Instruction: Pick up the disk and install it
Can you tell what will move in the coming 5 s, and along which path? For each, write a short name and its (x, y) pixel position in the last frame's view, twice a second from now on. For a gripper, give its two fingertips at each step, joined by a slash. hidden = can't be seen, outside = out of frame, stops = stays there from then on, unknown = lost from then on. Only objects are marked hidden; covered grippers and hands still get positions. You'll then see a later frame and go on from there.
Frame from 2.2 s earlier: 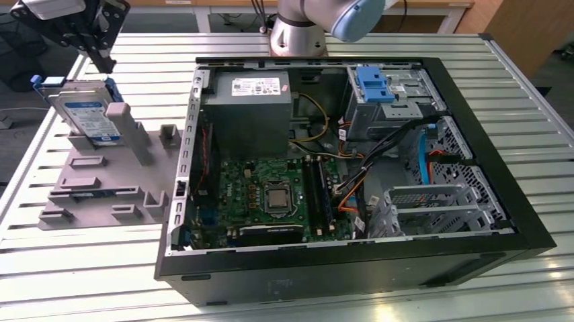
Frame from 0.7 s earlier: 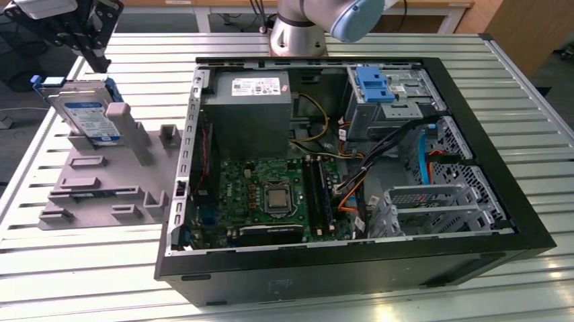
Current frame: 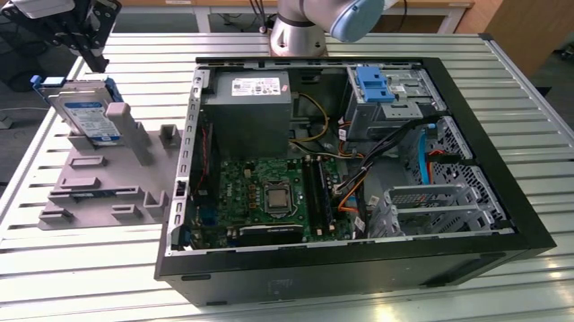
gripper: (105, 70)/(104, 70) (104, 70)/(104, 70) (102, 70)/(102, 70) (98, 70)/(98, 69) (95, 69)/(94, 69) (92, 69)/(91, 69) (90, 69)/(90, 69) (90, 69)/(90, 69) (90, 69)/(90, 69) (89, 69)/(89, 69) (76, 69)/(75, 69)

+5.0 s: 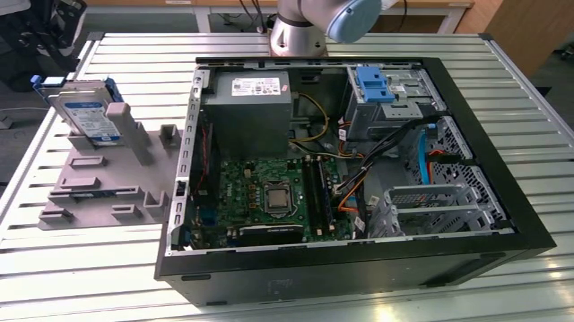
gripper: (76, 69)/(75, 69) (70, 67)/(70, 67) (62, 65)/(62, 65) (55, 64)/(55, 64) (54, 65)/(53, 65) (51, 66)/(50, 66) (47, 66)/(47, 66) (47, 66)/(46, 66) (45, 66)/(45, 66) stops

